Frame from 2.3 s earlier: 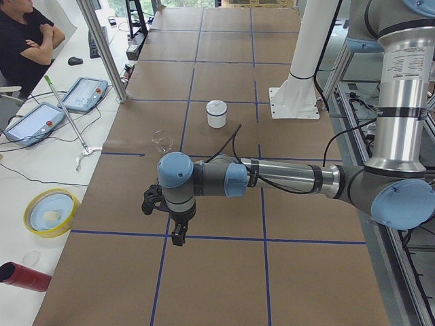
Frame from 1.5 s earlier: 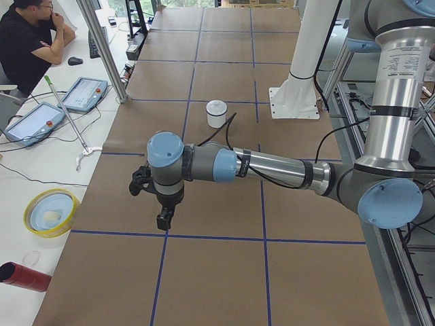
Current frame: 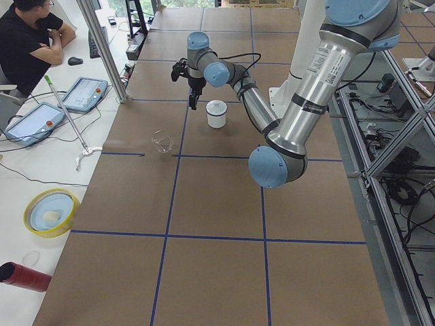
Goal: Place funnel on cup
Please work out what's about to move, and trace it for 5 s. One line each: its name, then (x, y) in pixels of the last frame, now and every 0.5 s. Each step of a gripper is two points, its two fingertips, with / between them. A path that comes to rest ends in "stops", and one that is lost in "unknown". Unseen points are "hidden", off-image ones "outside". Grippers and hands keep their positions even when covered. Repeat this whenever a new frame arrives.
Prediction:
white round lid: (216, 107) (216, 107) (216, 107) (216, 107) (216, 107) (216, 105) (215, 102) (211, 103) (209, 117) (210, 133) (210, 138)
robot's left gripper: (194, 110)/(200, 96) (207, 104)/(210, 92) (213, 106)/(215, 97) (214, 107)/(216, 99) (214, 107)/(216, 101) (215, 107)/(217, 101) (215, 104)/(216, 100) (210, 99)/(211, 95) (209, 115)/(211, 111) (209, 132)/(210, 127) (209, 139)/(211, 134)

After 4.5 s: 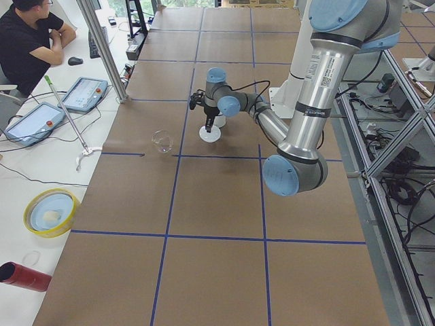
clear glass funnel: (162, 141) (162, 141) (162, 141) (162, 141) (162, 141) (162, 141) (162, 141) (163, 136) (164, 126) (165, 117) (178, 108)
robot's left gripper: (209, 132)/(210, 128) (209, 139)/(211, 134) (208, 140)/(212, 127) (197, 134)/(199, 120) (185, 133)/(181, 118) (172, 138)/(166, 122) (164, 139)/(158, 126) (159, 134)/(158, 131) (151, 125)/(150, 124) (160, 109)/(159, 108) (179, 101)/(179, 100)

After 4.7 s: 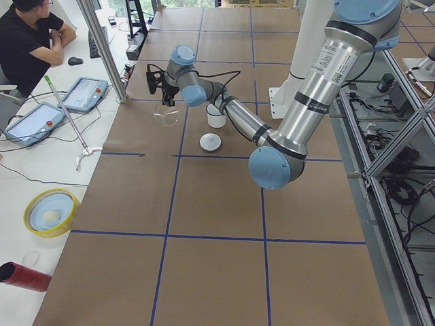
clear glass funnel: (166, 113) (185, 106) (205, 98) (213, 97) (216, 99) (216, 103) (216, 106) stops
robot's left gripper: (164, 105)/(164, 103) (188, 102)/(188, 101) (208, 94)/(208, 93) (213, 91)/(213, 90) (216, 95)/(216, 94) (215, 95)/(215, 94) (214, 99)/(214, 93) (211, 95)/(212, 85) (191, 100)/(195, 87) (166, 133)/(173, 118) (170, 194)/(180, 174)

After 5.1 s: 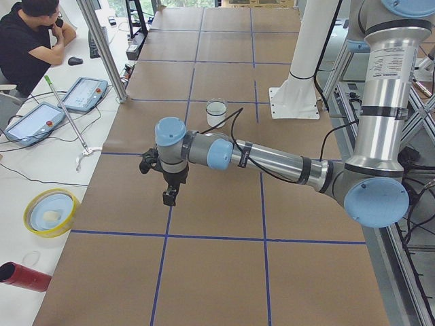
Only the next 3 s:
robot's left gripper: (173, 206)/(183, 186) (184, 239)/(191, 215) (186, 243)/(192, 218) stops

